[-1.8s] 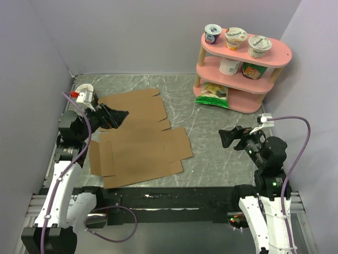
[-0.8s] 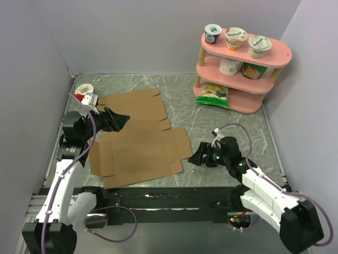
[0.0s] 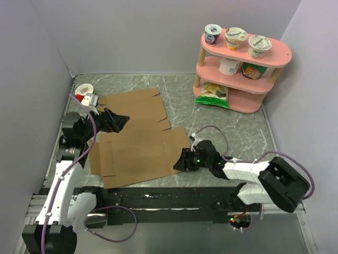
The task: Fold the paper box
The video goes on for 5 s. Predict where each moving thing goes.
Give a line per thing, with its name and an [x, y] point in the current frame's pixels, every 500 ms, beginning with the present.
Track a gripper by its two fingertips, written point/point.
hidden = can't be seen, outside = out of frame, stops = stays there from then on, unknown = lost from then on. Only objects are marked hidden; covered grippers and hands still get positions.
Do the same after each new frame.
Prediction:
brown cardboard box blank: [137, 140] [144, 129] [151, 123] [156, 132] [160, 133] [160, 134] [160, 134] [154, 133] [151, 125] [148, 123] [147, 124]
robot's left gripper: [115, 114]/[128, 117] [115, 114]/[128, 117] [133, 100]/[144, 111] [163, 92]/[168, 110] [171, 78]/[175, 96] [181, 86]/[181, 100] [183, 94]/[182, 96] [178, 91]/[178, 91] [157, 74]/[157, 74] [153, 78]/[153, 78] [152, 80]/[152, 80]
robot's right gripper: [173, 167]/[180, 166] [175, 164]/[175, 164] [189, 138]/[189, 138] [202, 137]/[202, 137] [205, 141]/[205, 141] [203, 143]/[203, 143] [206, 139]/[206, 139] [206, 131]/[223, 117] [208, 127]/[225, 119] [202, 119]/[216, 111] [194, 122]/[201, 114]

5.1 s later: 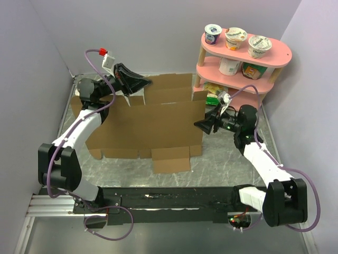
brown cardboard box blank: [147, 124] [145, 132] [159, 119] [170, 115] [172, 118] [172, 118] [171, 118] [170, 117] [166, 114] [161, 113] [160, 126]
robot's left gripper: [152, 80]/[152, 80] [149, 89]/[149, 89] [121, 88]/[136, 93] [98, 115]/[115, 112] [104, 124]/[118, 120] [107, 126]/[119, 122] [106, 130]/[118, 125] [114, 127]/[116, 127] [117, 133]/[117, 133] [117, 140]/[122, 138] [106, 122]/[119, 119]
robot's right gripper: [194, 122]/[199, 116] [193, 125]/[193, 125] [207, 108]/[207, 108] [213, 109]/[213, 109] [215, 110]/[215, 110] [215, 110]/[215, 110] [214, 110]/[214, 110] [213, 110]/[213, 110] [201, 101]/[201, 101] [197, 92]/[197, 92] [188, 92]/[188, 92]

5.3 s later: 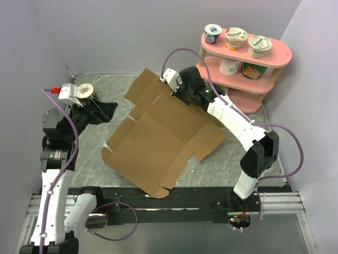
brown cardboard box blank: [160, 134] [159, 145] [162, 150] [165, 151] [171, 156] [173, 158] [175, 158] [178, 159] [179, 160] [180, 158] [182, 157]
robot's left gripper: [101, 103]/[116, 103] [121, 104]/[135, 107] [117, 99]/[134, 104] [129, 104]/[138, 108] [141, 117]/[141, 117] [144, 120]/[144, 120] [144, 122]/[144, 122] [145, 123]/[145, 123] [145, 124]/[145, 124] stops
robot's right gripper: [185, 95]/[185, 95] [177, 100]/[177, 100] [176, 103]/[176, 103] [176, 103]/[176, 103] [173, 114]/[180, 102] [180, 121]/[198, 110] [153, 154]/[170, 147] [134, 152]/[153, 149] [137, 152]/[154, 150] [145, 152]/[156, 152] [157, 151]/[160, 152]

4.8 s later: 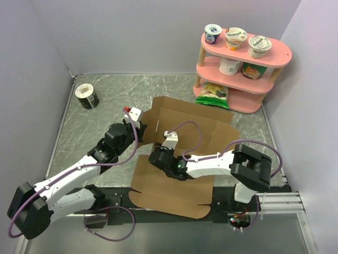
brown cardboard box blank: [181, 157] [184, 156] [182, 160] [181, 164] [180, 166] stops
robot's left gripper: [146, 124]/[146, 124] [150, 126]/[150, 126] [147, 135]/[147, 135] [145, 139]/[145, 139] [144, 143]/[144, 143] [143, 145]/[143, 145] [142, 145]/[142, 145] [142, 145]/[142, 145] [144, 146]/[144, 146] stops
robot's right gripper: [154, 153]/[160, 153] [156, 151]/[165, 151] [164, 141]/[180, 143] [153, 116]/[171, 119] [155, 99]/[174, 94] [137, 99]/[155, 90] [141, 116]/[157, 106] [146, 121]/[162, 111] [148, 123]/[163, 113] [157, 116]/[178, 112] [134, 118]/[154, 110]

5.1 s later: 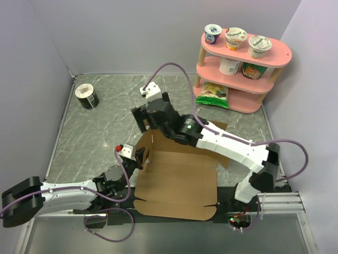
brown cardboard box blank: [180, 167] [180, 167] [180, 169] [178, 170] [177, 170] [176, 171] [176, 171] [176, 171] [176, 171] [176, 170] [173, 171]
robot's left gripper: [144, 147]/[144, 147] [144, 147]/[144, 147] [144, 147]/[144, 147] [143, 148]/[144, 149] [133, 146]/[149, 149] [122, 132]/[138, 135] [121, 104]/[138, 105] [135, 120]/[149, 122] [134, 121]/[149, 124] [131, 123]/[147, 132] [136, 121]/[148, 132]
robot's right gripper: [140, 119]/[159, 108] [161, 127]/[172, 110] [171, 129]/[175, 121] [175, 129]/[175, 128] [175, 128]/[176, 127] stops

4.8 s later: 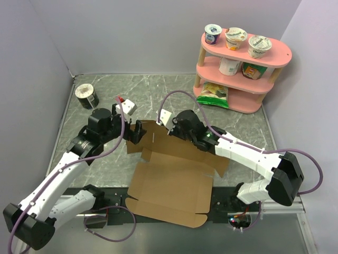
brown cardboard box blank: [174, 171] [173, 172] [172, 173] [171, 173] [171, 173] [171, 171] [171, 170] [168, 167] [165, 161] [163, 157] [163, 157]
robot's left gripper: [131, 119]/[146, 130] [136, 118]/[147, 129] [140, 114]/[148, 125] [143, 111]/[151, 123] [146, 115]/[150, 121] [150, 115]/[151, 117] [154, 116]/[155, 117] [151, 112]/[157, 117] [133, 109]/[147, 117] [124, 111]/[138, 117] [128, 117]/[141, 120]
robot's right gripper: [177, 127]/[177, 126] [177, 127]/[177, 127] [177, 128]/[177, 127] [178, 128]/[178, 127] [179, 127]/[179, 127] [180, 126]/[180, 126] [183, 123]/[183, 123] [183, 121]/[183, 121] [182, 119]/[182, 119] stops

